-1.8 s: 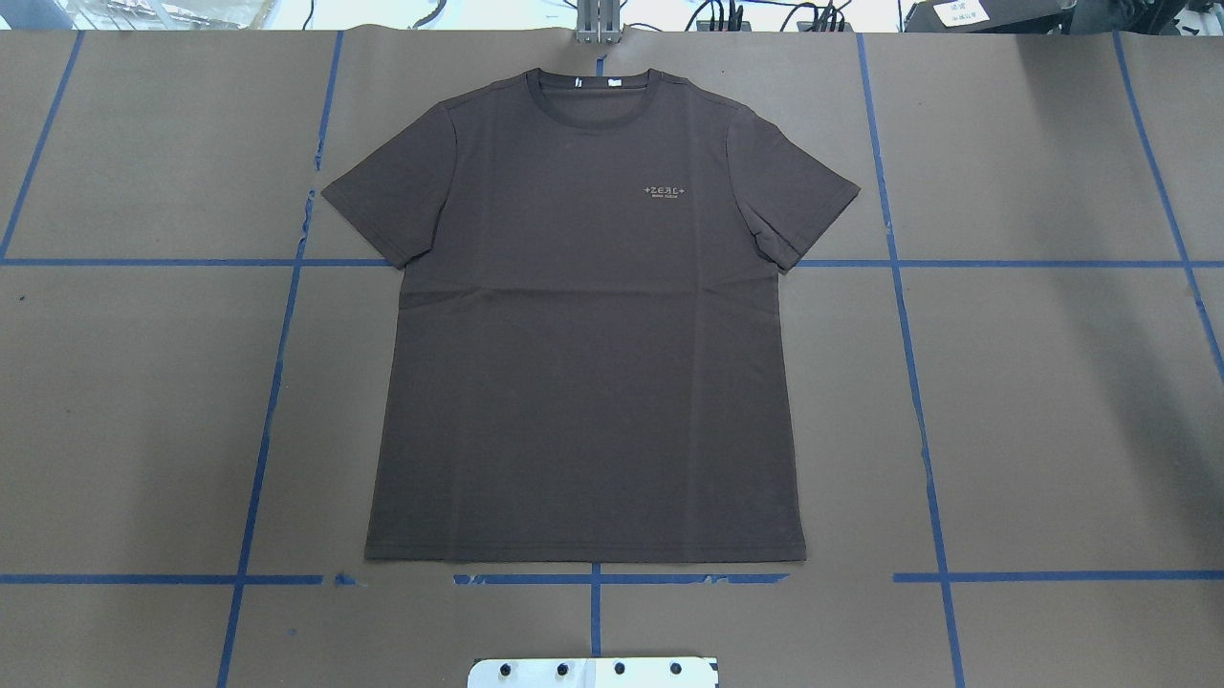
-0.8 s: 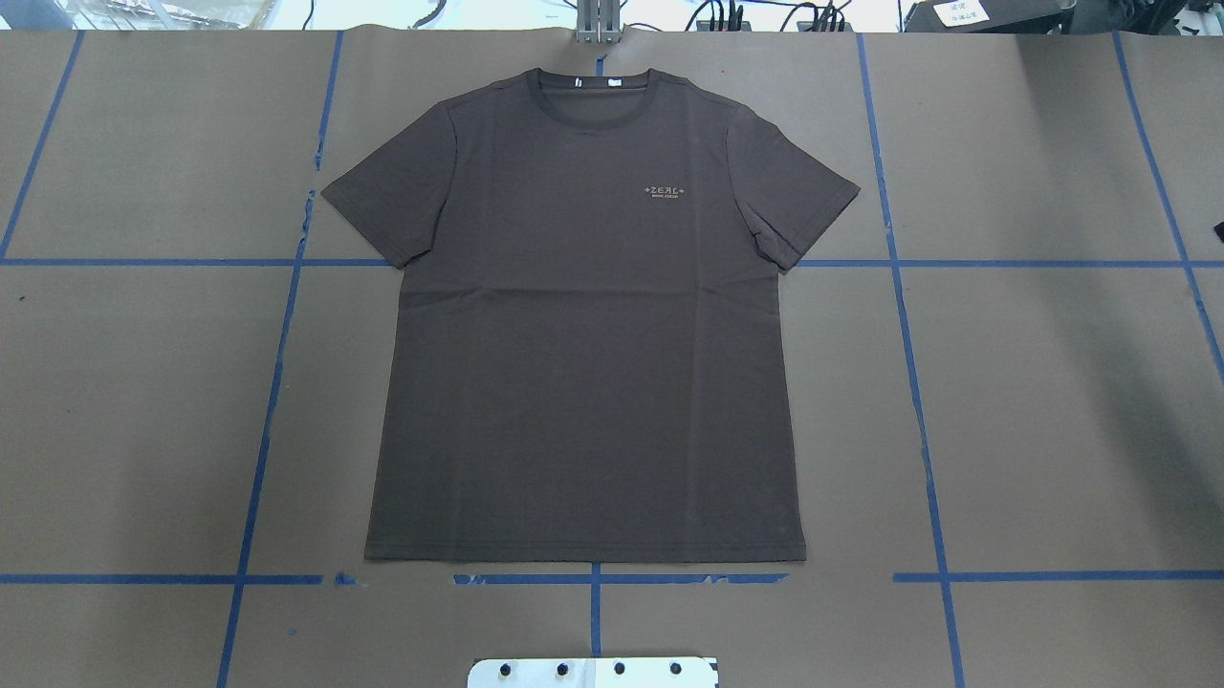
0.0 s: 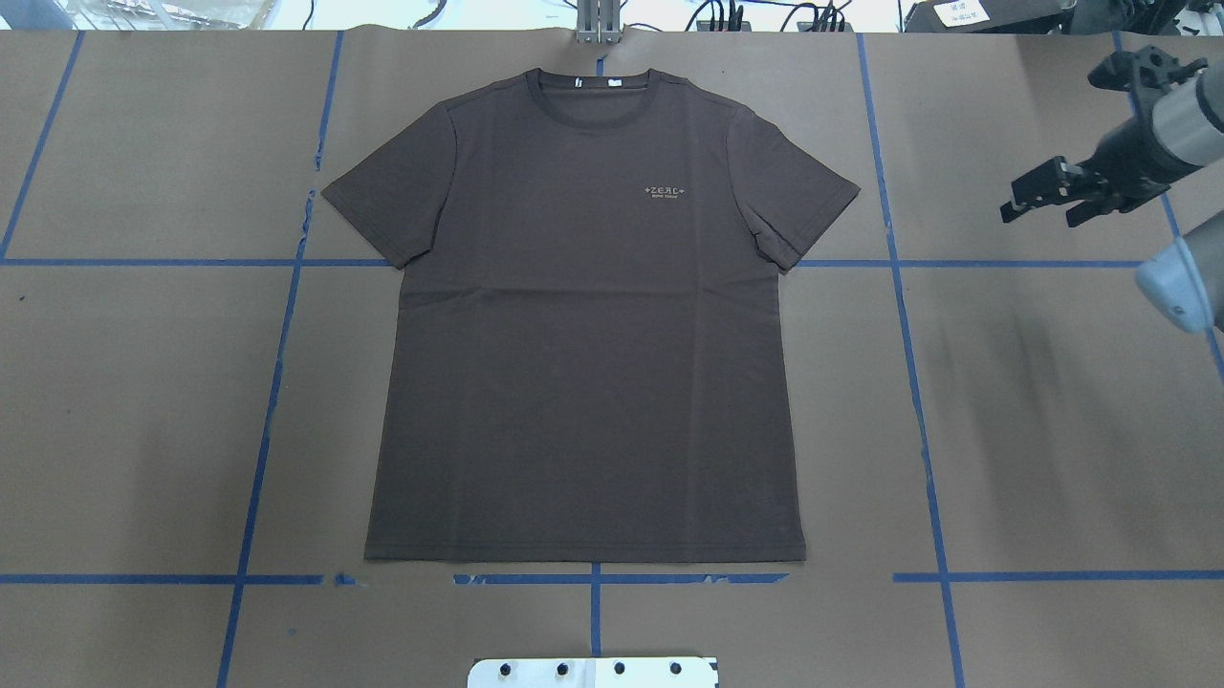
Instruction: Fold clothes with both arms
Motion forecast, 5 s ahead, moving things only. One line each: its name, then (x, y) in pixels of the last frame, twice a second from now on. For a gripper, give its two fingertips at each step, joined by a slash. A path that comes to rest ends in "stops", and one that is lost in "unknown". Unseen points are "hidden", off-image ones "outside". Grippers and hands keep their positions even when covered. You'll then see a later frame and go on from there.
robot's right gripper: (1007, 218)/(1069, 221) (943, 197)/(1004, 209) (876, 195)/(938, 210) (824, 171)/(883, 186) (818, 175)/(872, 187) (832, 186)/(874, 195) (838, 189)/(870, 196) (848, 191)/(861, 194) (825, 190)/(825, 190) (749, 170)/(750, 170) (700, 160)/(701, 160)

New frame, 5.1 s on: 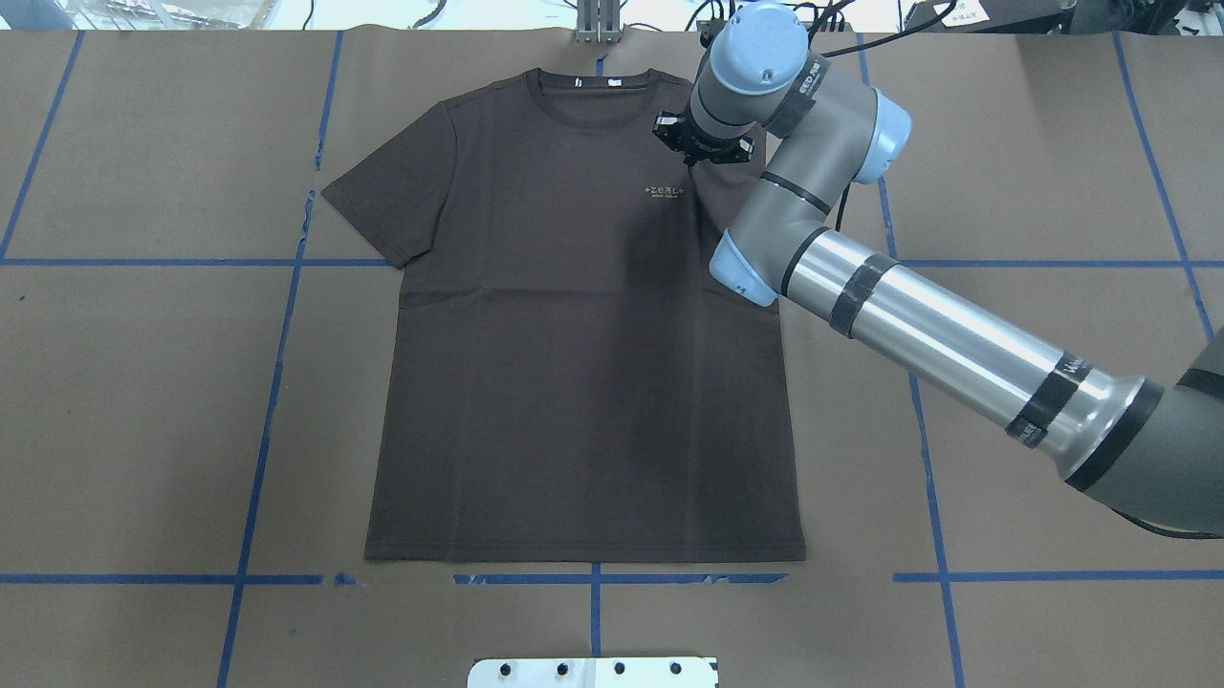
robot's left gripper: outside outside (52, 166)/(104, 176) (226, 170)/(287, 167) (289, 163)/(348, 156) (310, 183)/(356, 177) (318, 189)/(359, 184) (323, 195)/(360, 191) (328, 198)/(354, 195) (351, 192)/(352, 192) (408, 164)/(410, 163)
robot's right gripper: (690, 161)/(691, 161) (652, 167)/(678, 177) (660, 172)/(721, 200) (755, 173)/(817, 206) (840, 122)/(902, 156) (852, 124)/(914, 158) (854, 127)/(916, 161) (858, 130)/(919, 164) stops

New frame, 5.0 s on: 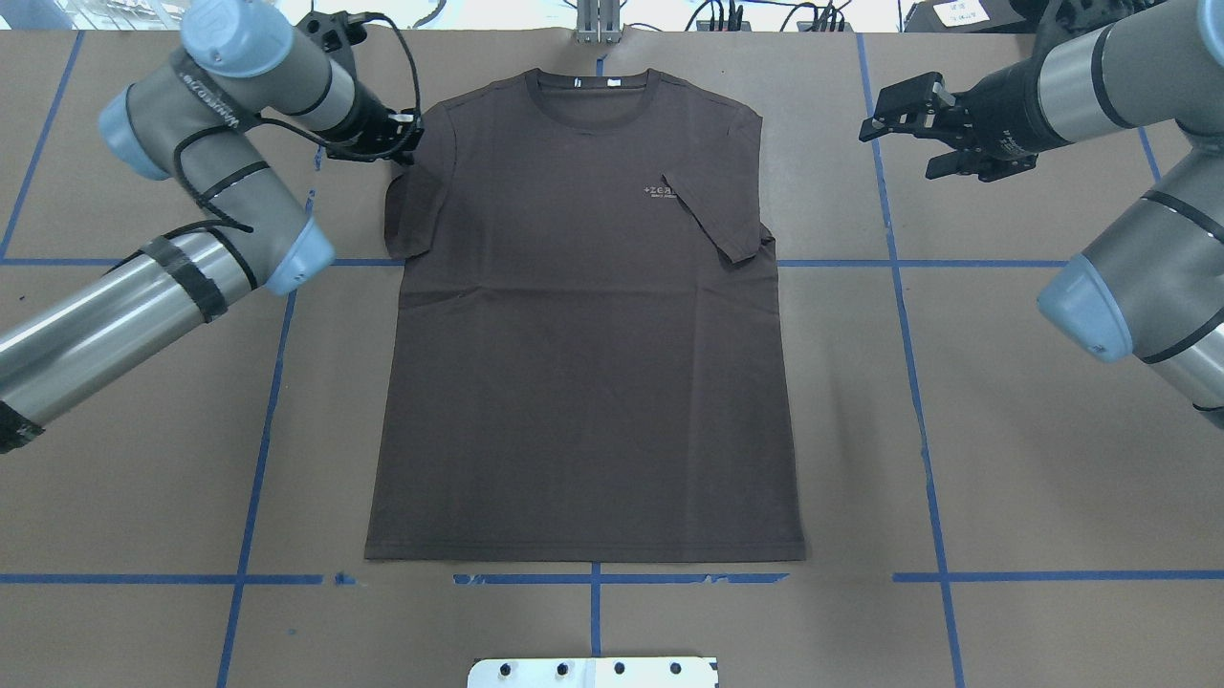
robot's left gripper: (409, 164)/(410, 163) (479, 187)/(481, 186) (491, 190)/(518, 181) (494, 234)/(541, 217) (506, 257)/(552, 237) (485, 266)/(531, 246) (477, 270)/(523, 250) stops
robot's right gripper: (864, 135)/(925, 169) (866, 146)/(928, 179) (854, 156)/(915, 188) (769, 205)/(830, 250) (680, 371)/(746, 421) (684, 503)/(750, 551) (716, 537)/(775, 583) (741, 536)/(795, 577) (759, 526)/(810, 564) (777, 527)/(811, 553) (803, 526)/(804, 526)

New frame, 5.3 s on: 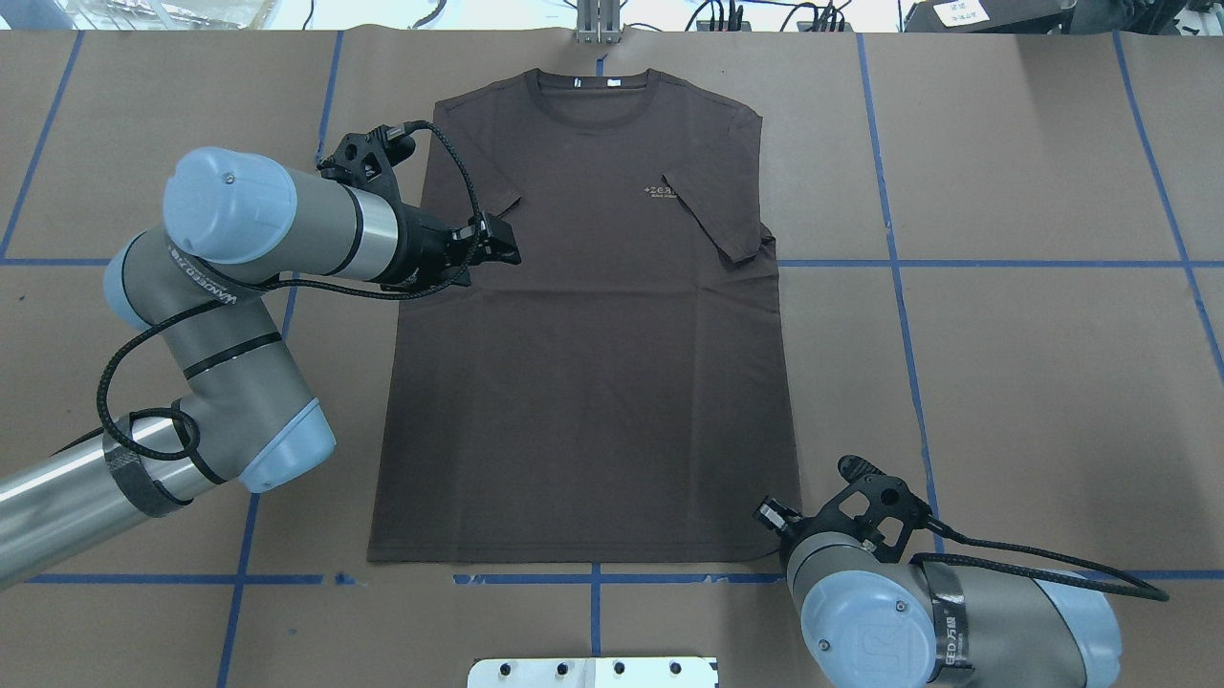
dark brown T-shirt: (587, 321) (587, 321) (587, 321) (587, 321) (587, 321) (587, 321) (595, 357) (599, 345) (597, 281) (590, 258) (586, 242)
robot's left gripper: (468, 276)/(514, 256) (420, 365)/(465, 344) (382, 493)/(430, 471) (366, 558)/(413, 536) (360, 563)/(402, 543) (384, 553)/(385, 552) (395, 592)/(397, 591) (395, 539)/(397, 539) (402, 279)/(404, 279) (391, 175)/(392, 174) (394, 144)/(396, 144)
robot's right gripper: (800, 523)/(801, 524) (795, 518)/(797, 519) (795, 514)/(796, 515) (795, 515)/(797, 516) (795, 515)/(797, 516) (795, 514)/(797, 515) (821, 532)/(823, 533) (823, 472)/(825, 473) (791, 267)/(793, 268) (760, 170)/(761, 171) (775, 158)/(776, 159)

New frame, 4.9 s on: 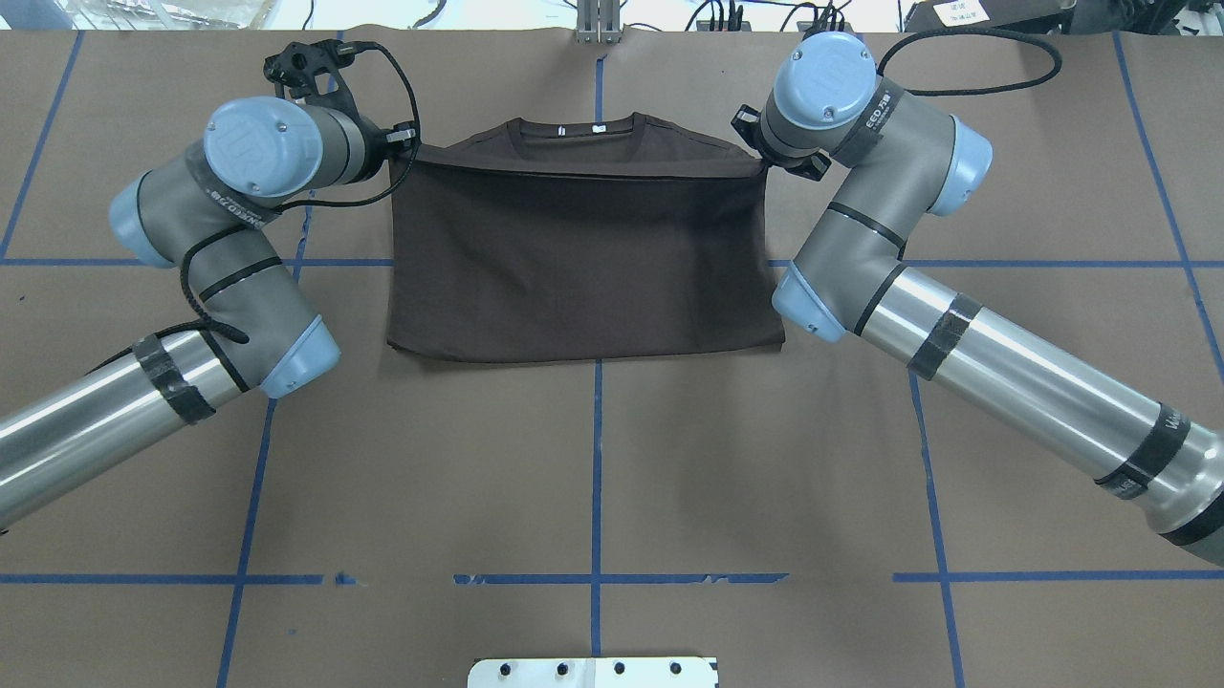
dark brown T-shirt: (585, 243) (587, 241) (587, 241) (587, 241) (587, 241) (587, 241) (643, 352) (696, 459) (698, 491) stops
robot's left gripper: (392, 148)/(393, 147) (390, 135)/(423, 126) (384, 125)/(419, 114) (380, 127)/(416, 115) (376, 127)/(412, 116) (373, 130)/(409, 119) (383, 127)/(418, 115) (425, 152)/(461, 136) (442, 281)/(482, 259) (456, 401)/(497, 383) (461, 423)/(497, 408)
robot's right gripper: (771, 159)/(773, 160) (760, 141)/(782, 155) (740, 206)/(795, 245) (760, 291)/(813, 331) (765, 311)/(791, 330) (771, 323)/(777, 328) (802, 437)/(803, 437) (818, 644)/(819, 644) (802, 604)/(853, 639) (814, 448)/(885, 511) (801, 423)/(870, 485)

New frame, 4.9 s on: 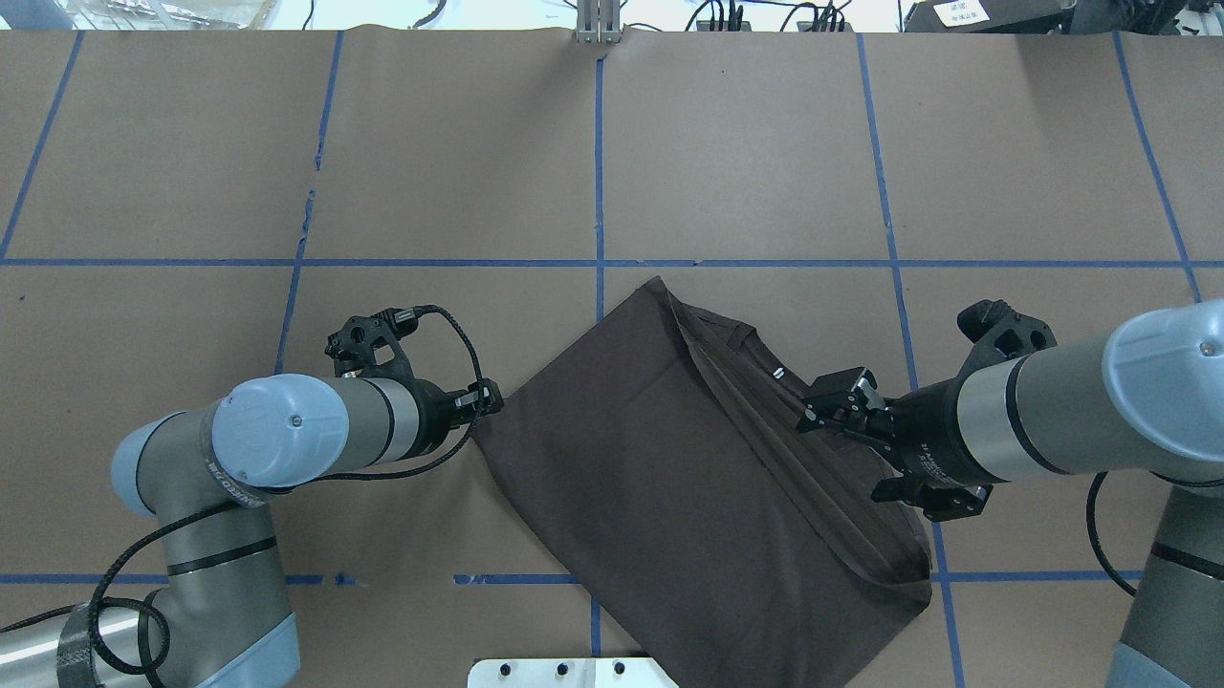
dark brown T-shirt: (698, 491) (698, 491) (686, 480) (605, 386) (576, 343) (564, 325) stops
robot's left gripper: (458, 419)/(497, 403) (469, 431)/(496, 419) (465, 389)/(467, 389) (453, 201)/(454, 201) (461, 122)/(475, 116) (424, 168)/(462, 151) (419, 173)/(457, 156) stops
robot's right gripper: (804, 427)/(873, 489) (801, 421)/(869, 483) (799, 420)/(867, 482) (788, 415)/(856, 478) (723, 374)/(787, 433) (671, 389)/(746, 416) (610, 420)/(685, 418) (617, 456)/(688, 439) (615, 467)/(685, 447) (662, 458)/(731, 436) (714, 466)/(787, 450)

